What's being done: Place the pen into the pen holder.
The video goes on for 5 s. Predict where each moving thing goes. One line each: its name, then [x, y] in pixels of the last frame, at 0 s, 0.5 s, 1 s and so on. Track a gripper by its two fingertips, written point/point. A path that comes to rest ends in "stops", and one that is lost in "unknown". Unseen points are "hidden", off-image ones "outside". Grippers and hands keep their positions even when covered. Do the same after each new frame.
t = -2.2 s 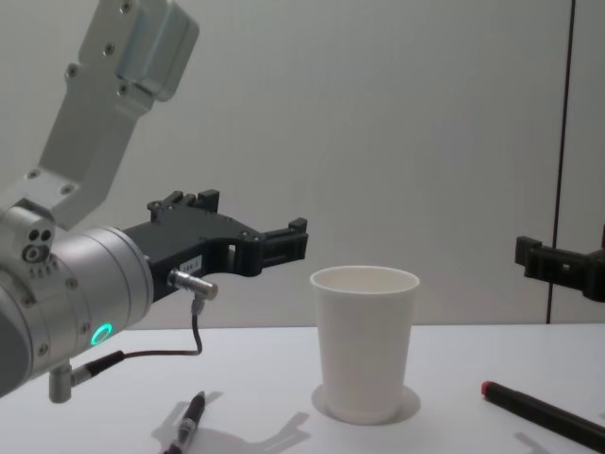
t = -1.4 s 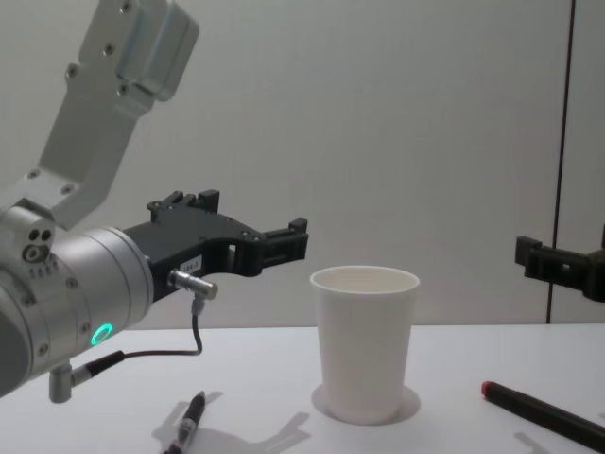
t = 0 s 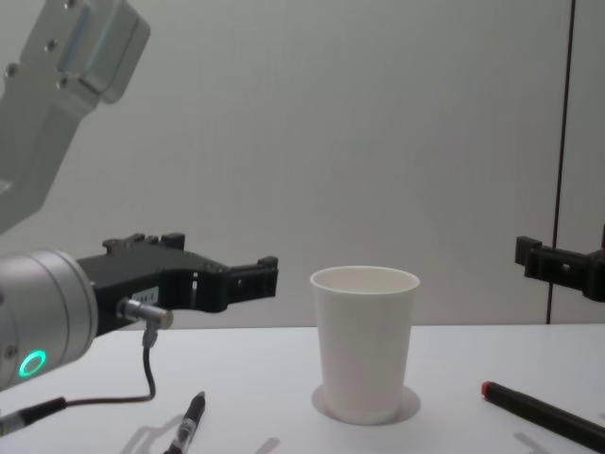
left gripper: [176, 242]/[270, 266] [161, 284]/[259, 305] [148, 326]/[247, 345] [140, 365]/[239, 383] [134, 402]/[233, 421] [132, 421]/[230, 442] [134, 429]/[231, 450] [134, 430]/[230, 451] [131, 430]/[226, 451] [128, 430]/[222, 451] [128, 429]/[219, 450]

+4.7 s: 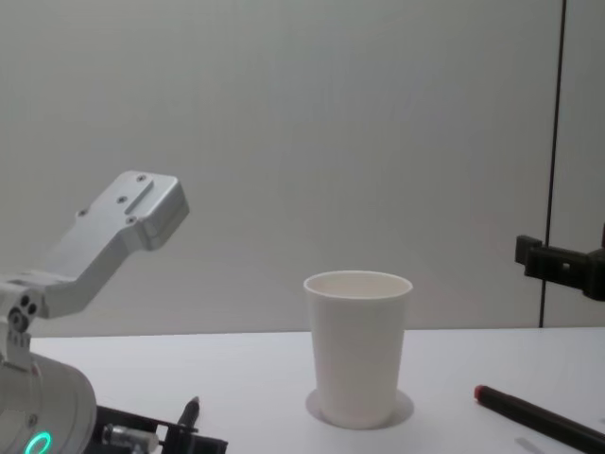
black retractable pen: [178, 439] [178, 439] [181, 438] [185, 439] [193, 441] [204, 444] [182, 419] [150, 362] [135, 296] [157, 249] [198, 227]
left gripper: [128, 430]/[220, 451] [133, 429]/[216, 449] [156, 434]/[204, 445] [175, 439]/[199, 445] [186, 441]/[205, 447] [192, 441]/[211, 446] [175, 412]/[193, 417] [144, 354]/[162, 358] [126, 293]/[144, 297] [142, 246]/[164, 251] [179, 225]/[202, 231]

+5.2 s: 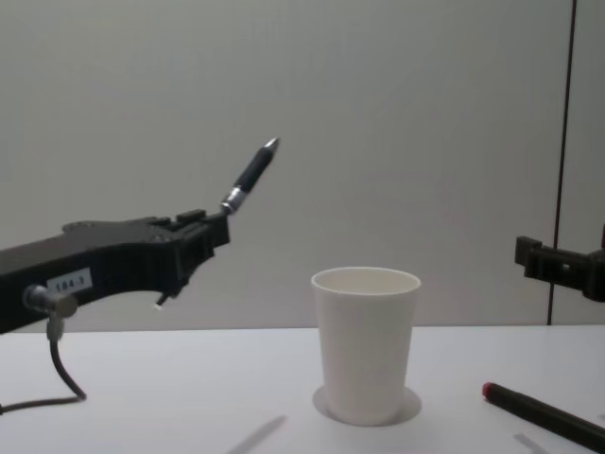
black retractable pen: [217, 223] [287, 239] [346, 261] [388, 279] [399, 285] stops
left gripper: [197, 223]/[220, 230] [264, 242]/[286, 251] [318, 267]/[339, 279] [354, 288]/[374, 302] [363, 293]/[382, 308] stops
right gripper: [523, 250]/[603, 236] [523, 250]/[603, 236] [522, 250]/[603, 236] [520, 248]/[603, 235] [517, 241]/[595, 233] [525, 246]/[594, 246] [505, 257]/[565, 263] [481, 252]/[532, 268] [456, 236]/[495, 268] [421, 225]/[458, 272] [407, 209]/[445, 256]

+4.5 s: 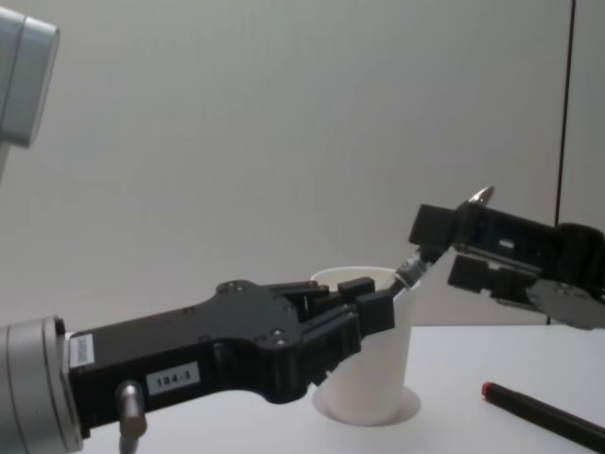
black retractable pen: [402, 287] [402, 287] [402, 287] [402, 287] [402, 287] [402, 287] [402, 287] [402, 287] [402, 286] [446, 323] [444, 320]
left gripper: [365, 294]/[385, 309] [365, 294]/[385, 309] [365, 294]/[385, 309] [365, 294]/[385, 309] [365, 294]/[385, 309] [365, 294]/[385, 309] [365, 294]/[385, 309] [365, 294]/[385, 309] [366, 295]/[385, 310] [358, 287]/[406, 320] [347, 281]/[417, 330]
right gripper: [421, 225]/[458, 272] [407, 209]/[445, 256] [393, 192]/[433, 240] [400, 188]/[441, 238] [404, 189]/[445, 239] [408, 192]/[446, 242] [413, 201]/[443, 239] [422, 213]/[439, 233] [425, 215]/[437, 230] stops

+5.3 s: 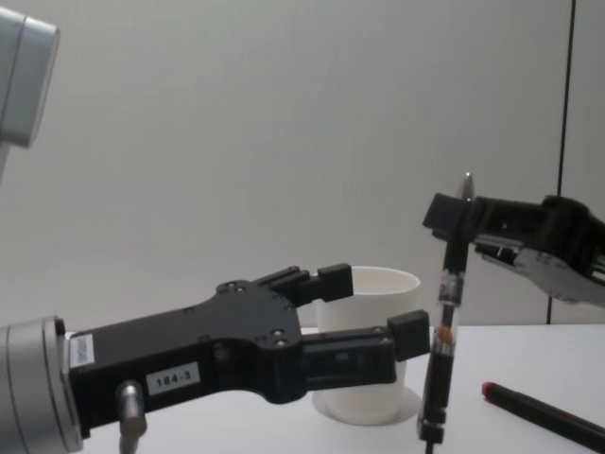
black retractable pen: [447, 317] [484, 283] [487, 230] [489, 177] [492, 124] [488, 114] [462, 129] [408, 149] [370, 184] [368, 274] [380, 315]
right gripper: [433, 212]/[441, 224] [476, 187]/[484, 199] [485, 141]/[493, 154] [494, 95]/[501, 110] [503, 49]/[510, 65] [497, 42]/[504, 57] [464, 56]/[472, 67] [401, 80]/[407, 85] [354, 118]/[361, 121] [329, 134]/[364, 138] [310, 143]/[372, 149]

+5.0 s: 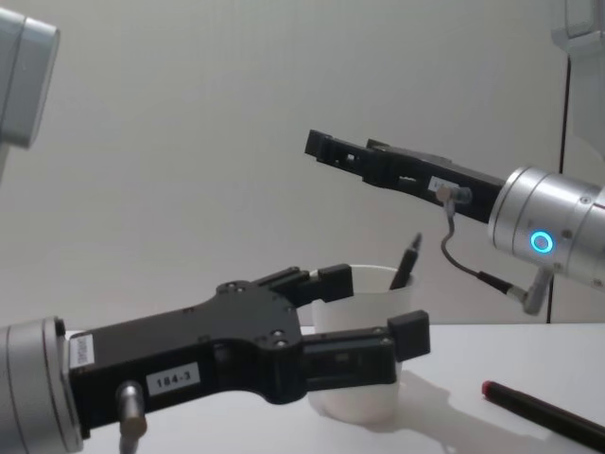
black retractable pen: [380, 315] [369, 323] [364, 317] stops
left gripper: [344, 281]/[420, 333] [344, 281]/[420, 333] [339, 279]/[416, 329] [315, 264]/[395, 306] [289, 249]/[372, 283] [257, 229]/[343, 260] [228, 210]/[316, 239] [213, 200]/[301, 228] stops
right gripper: [310, 143]/[372, 149] [318, 134]/[382, 145] [340, 131]/[406, 142] [391, 174]/[462, 177] [442, 214]/[518, 209] [493, 237]/[573, 226] [523, 251]/[603, 236] [526, 252]/[603, 238] [541, 261]/[603, 247] [567, 277]/[603, 263] [595, 299]/[603, 283]

